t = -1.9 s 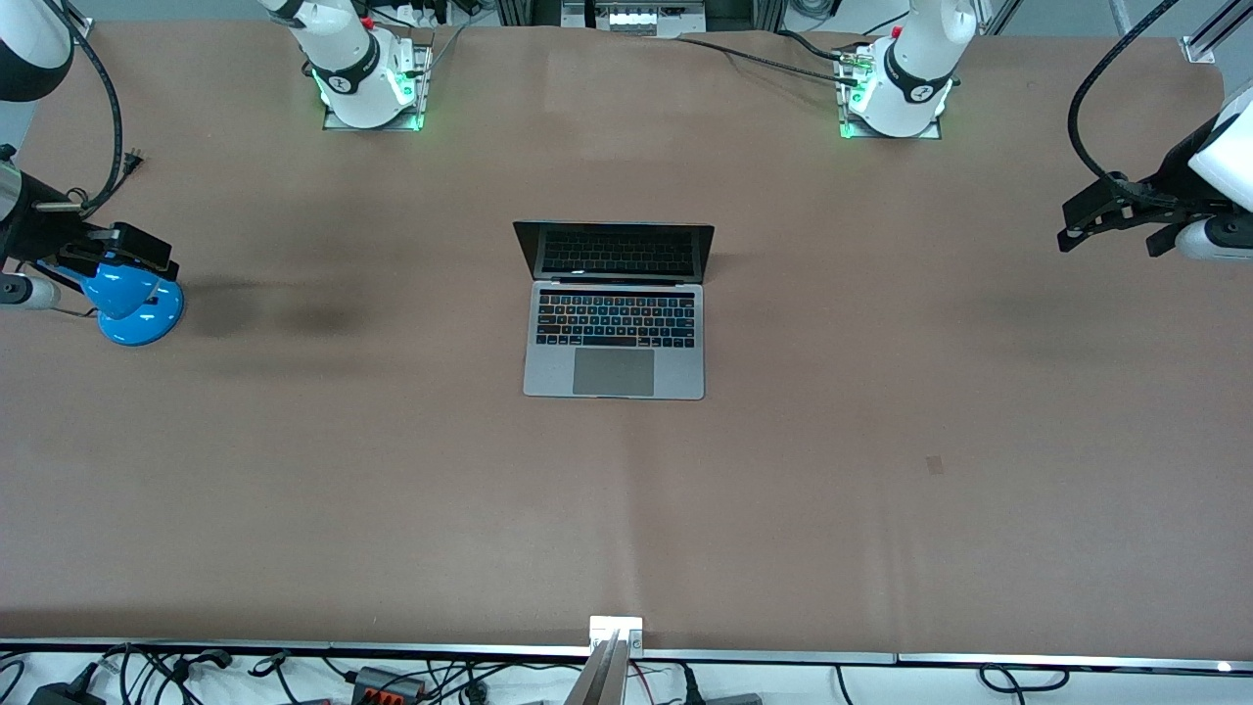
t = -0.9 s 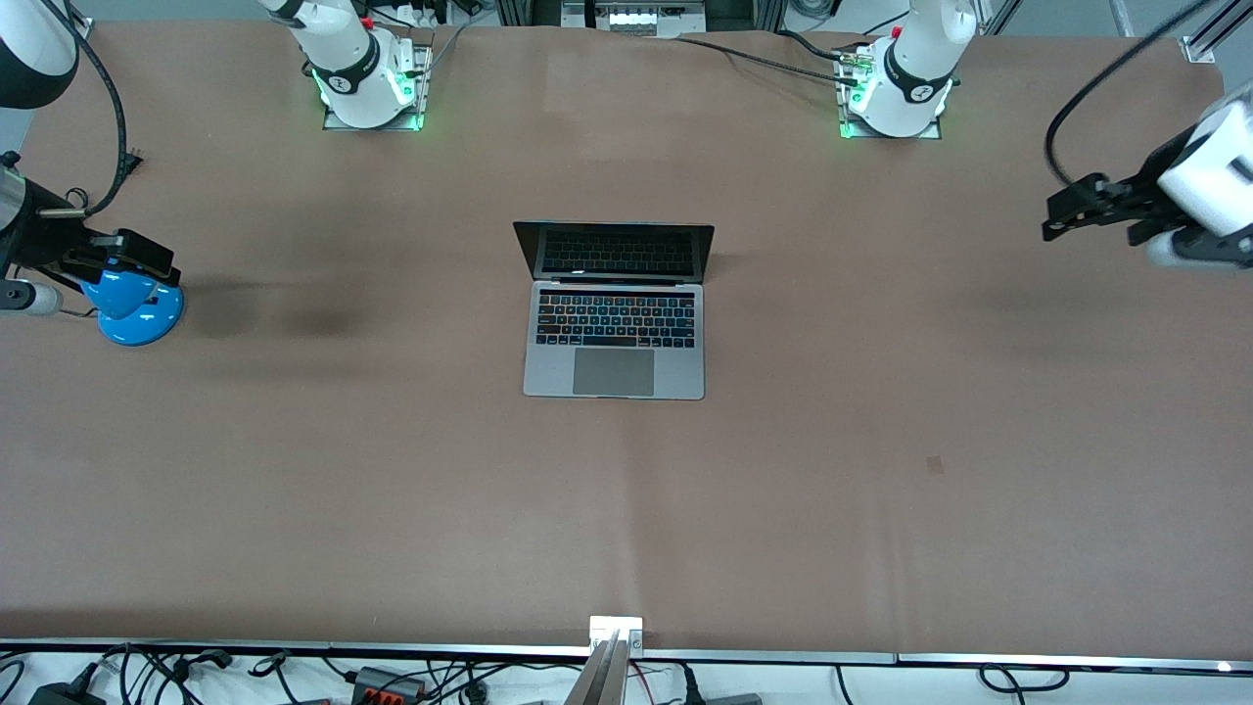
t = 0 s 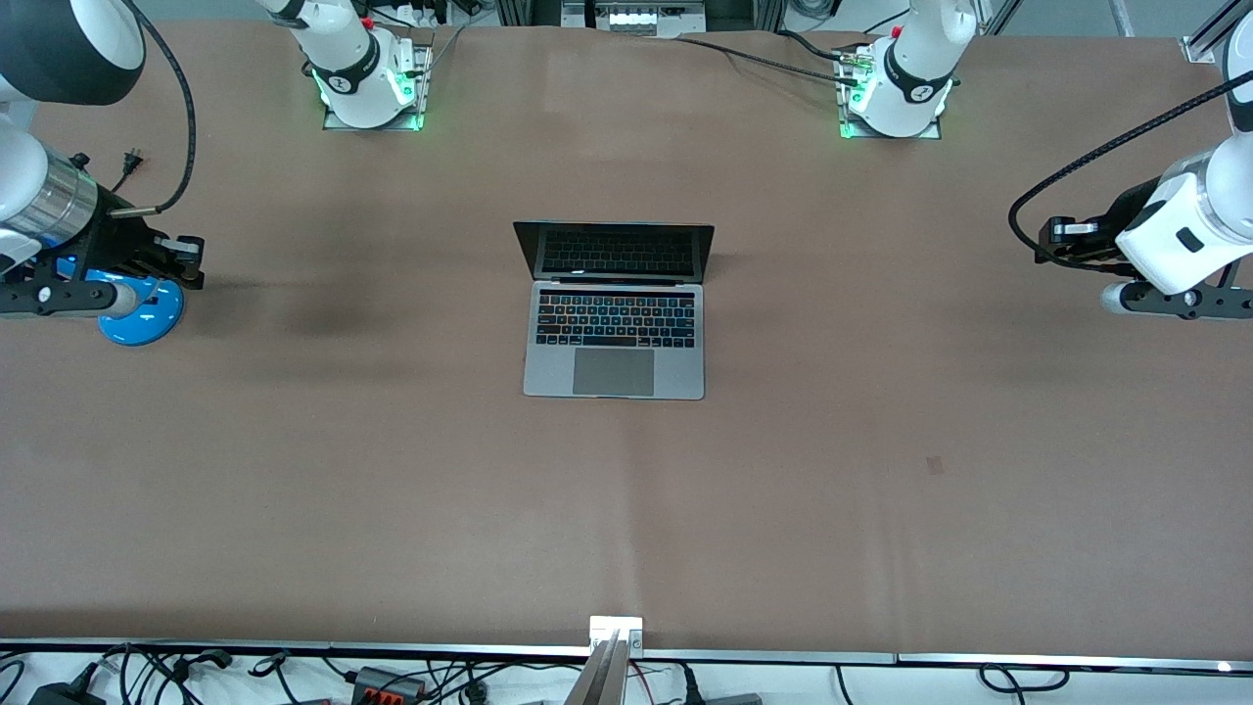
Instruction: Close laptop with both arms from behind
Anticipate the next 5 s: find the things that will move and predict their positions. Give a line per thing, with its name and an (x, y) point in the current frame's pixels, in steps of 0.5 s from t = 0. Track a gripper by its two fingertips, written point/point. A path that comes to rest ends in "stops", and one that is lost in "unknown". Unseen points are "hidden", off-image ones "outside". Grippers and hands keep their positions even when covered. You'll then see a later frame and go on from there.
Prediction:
silver laptop: (615, 309) (615, 309) (615, 309) (615, 309) (615, 309) (615, 309) (615, 311) (615, 322) (615, 334) stops
robot's left gripper: (1036, 256)/(1068, 258) (1038, 247)/(1040, 247) (917, 212)/(918, 212) (808, 174)/(809, 175) (755, 158)/(756, 158) (716, 170)/(717, 170) (684, 209)/(685, 209) (677, 236)/(678, 236) (681, 272)/(681, 272) (685, 308)/(686, 309) (687, 336)/(688, 336)
robot's right gripper: (198, 283)/(198, 283) (314, 277)/(315, 277) (424, 255)/(425, 255) (506, 218)/(506, 218) (527, 192)/(527, 192) (534, 203)/(535, 203) (534, 216)/(534, 216) (531, 238)/(531, 238) (531, 264)/(532, 264) (523, 290)/(523, 290) (531, 309)/(532, 309)

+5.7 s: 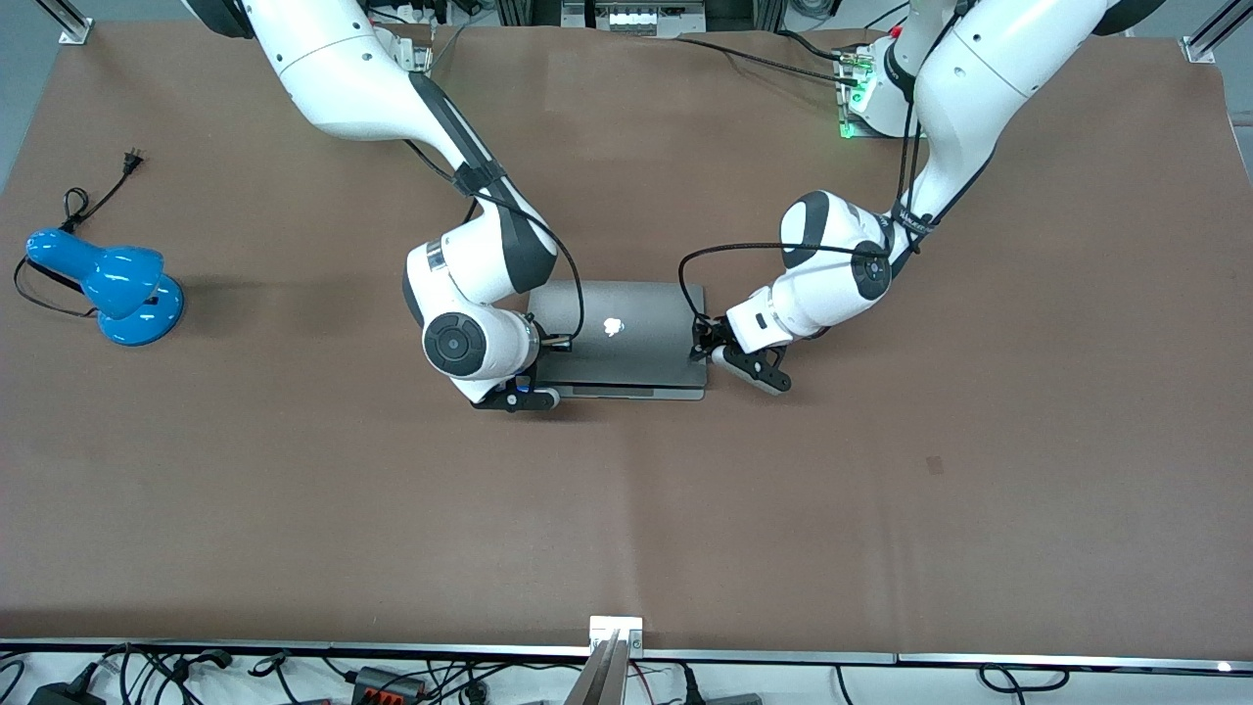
robot's left gripper: (691, 355)/(692, 355) (687, 361)/(688, 362) (686, 363)/(687, 363) (690, 369)/(690, 369) (720, 354)/(721, 355) (812, 324)/(813, 325) (928, 280)/(955, 293) (952, 231)/(1025, 259) (1044, 269)/(1125, 285) (1045, 269)/(1127, 278) (1017, 241)/(1096, 250)
robot's right gripper: (544, 343)/(545, 343) (547, 349)/(548, 349) (551, 356)/(552, 356) (555, 359)/(555, 359) (531, 373)/(557, 373) (456, 383)/(517, 381) (362, 383)/(428, 389) (259, 387)/(327, 399) (110, 363)/(182, 379) (48, 339)/(126, 343) (65, 299)/(142, 304)

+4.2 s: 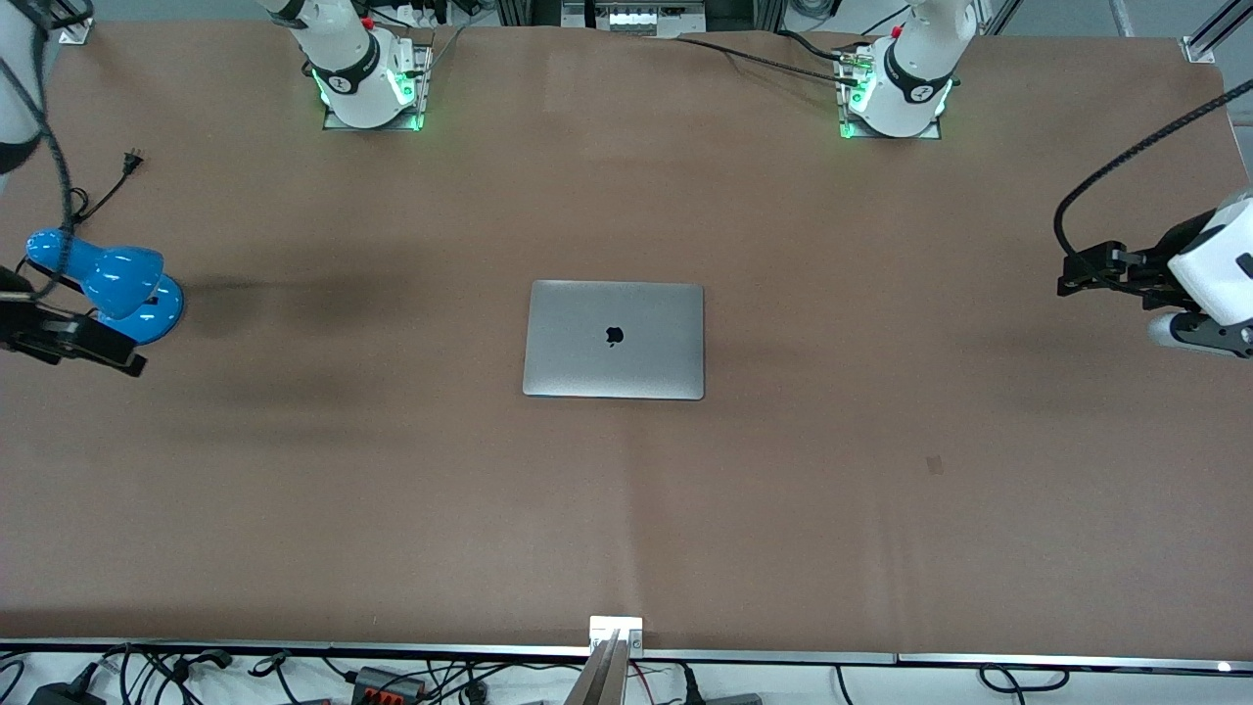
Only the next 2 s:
robot's left gripper: (1061, 287)/(1140, 301) (1027, 261)/(1108, 268) (1014, 233)/(1094, 245) (1016, 243)/(1096, 256) (1026, 244)/(1106, 255)
robot's right gripper: (65, 357)/(139, 368) (51, 329)/(129, 333) (71, 280)/(148, 284) (83, 249)/(159, 253) (84, 246)/(160, 249)

